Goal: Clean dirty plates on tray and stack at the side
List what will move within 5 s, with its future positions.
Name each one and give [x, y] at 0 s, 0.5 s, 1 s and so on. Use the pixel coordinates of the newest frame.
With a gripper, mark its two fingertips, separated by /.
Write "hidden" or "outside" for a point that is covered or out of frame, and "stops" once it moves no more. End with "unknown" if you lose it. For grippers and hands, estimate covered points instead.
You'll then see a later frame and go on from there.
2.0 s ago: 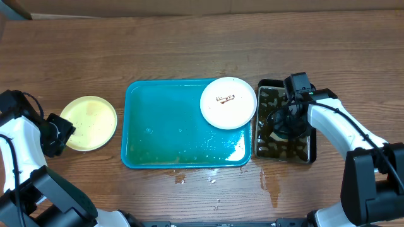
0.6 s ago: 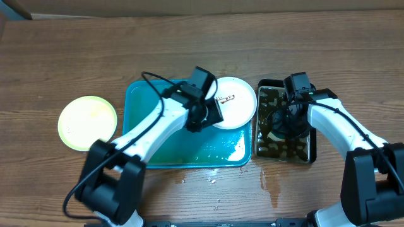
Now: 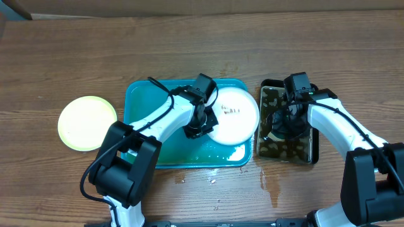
white plate: [232, 116] [210, 123] [203, 125] [203, 125] [203, 125] [203, 125] [203, 125] [203, 125] [204, 129] stops
green and yellow sponge: [278, 129] [275, 130] [259, 138] [278, 139] [277, 153] [266, 145] [267, 149] [268, 147] [269, 133] [236, 122] [199, 121]
black tub of soapy water: [288, 122] [289, 122] [282, 124] [297, 119] [297, 131] [286, 126] stops
robot's left gripper: [206, 132]/[207, 131] [183, 134]/[183, 134] [176, 135]/[176, 135] [175, 135]/[176, 135] [175, 135]/[176, 135] [175, 135]/[176, 135] [175, 135]/[176, 135] [175, 135]/[176, 135] [176, 133]/[177, 133] stops
robot's right gripper: [283, 131]/[283, 131] [278, 132]/[278, 132] [260, 144]/[260, 144] [282, 142]/[282, 142] [281, 154]/[281, 154] [272, 140]/[272, 140] [269, 155]/[269, 155] [270, 147]/[270, 147] [274, 132]/[274, 132] [250, 121]/[250, 121] [204, 125]/[204, 125]

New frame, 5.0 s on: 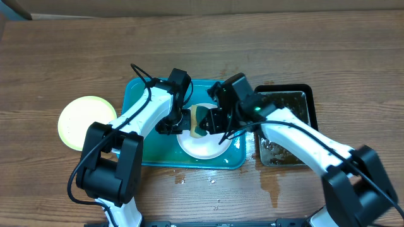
white plate: [205, 131] [205, 131] [209, 134] [204, 131] [199, 128] [190, 118] [182, 106] [178, 101] stops
green and yellow sponge: [199, 121] [198, 122] [204, 127] [222, 119] [239, 111] [254, 114] [267, 119] [270, 122] [261, 125] [260, 130] [266, 135]
black tub of soapy water: [287, 125] [287, 125] [287, 125] [287, 125] [288, 125] [288, 125] [288, 125] [288, 125] [280, 129] [275, 132] [275, 132]
robot's left gripper: [178, 133]/[178, 133] [178, 133]/[178, 133] [181, 135]/[181, 135] [180, 137]/[180, 137] [172, 132]/[172, 132] [144, 116]/[145, 116] [153, 106]/[153, 106] [157, 103]/[157, 103] [157, 105]/[157, 105] stops
robot's right gripper: [204, 125]/[204, 125] [202, 128]/[202, 128] [213, 132]/[213, 132] [231, 135]/[231, 135] [239, 116]/[239, 116] [284, 118]/[284, 118] [281, 125]/[281, 125] [279, 124]/[279, 124] [256, 131]/[256, 131] [281, 136]/[282, 136] [269, 142]/[270, 142]

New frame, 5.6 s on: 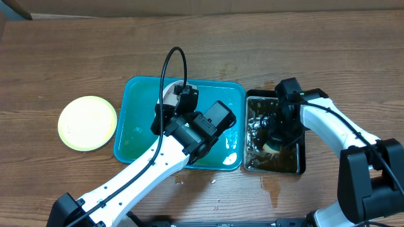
white plate: [177, 103] [177, 104] [177, 104] [177, 105] [168, 110] [147, 111] [102, 110] [84, 124] stops
green and yellow sponge: [273, 140] [269, 138] [265, 136] [264, 129] [264, 126] stops
robot's left gripper: [157, 107]/[157, 107] [157, 108]/[157, 108] [157, 108]/[157, 108] [158, 109]/[158, 109] [146, 114]/[147, 114] [114, 118]/[114, 118] [74, 128]/[74, 128] [61, 143]/[61, 142] [72, 136]/[86, 116] [118, 141]/[147, 128] [117, 145]/[148, 137]
robot's right gripper: [277, 142]/[277, 142] [270, 138]/[271, 138] [267, 139]/[267, 139] [268, 131]/[269, 131] [262, 127]/[278, 128] [265, 120]/[285, 121] [266, 122]/[288, 123] [265, 122]/[289, 123] [261, 120]/[286, 120] [252, 123]/[281, 124] [264, 123]/[296, 126]

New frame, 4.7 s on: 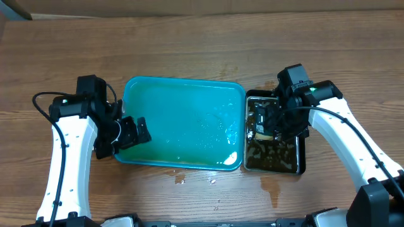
robot's left gripper: [120, 152]/[150, 140] [113, 146]/[146, 141] [110, 149]/[145, 146] [110, 149]/[145, 146] [110, 149]/[145, 146] [110, 149]/[145, 146] [110, 149]/[145, 146] [110, 149]/[145, 146] [110, 149]/[145, 146] [110, 151]/[145, 148] [118, 145]/[153, 149]
robot's right gripper: [258, 129]/[288, 132] [274, 124]/[307, 128] [290, 129]/[325, 132] [290, 129]/[325, 132] [312, 123]/[350, 129] [308, 123]/[344, 123] [298, 128]/[331, 128] stops

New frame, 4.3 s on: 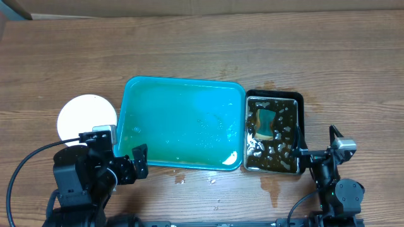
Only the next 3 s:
robot's left gripper: [110, 149]/[145, 146] [113, 148]/[149, 150] [118, 130]/[154, 135] [122, 132]/[155, 135] stops

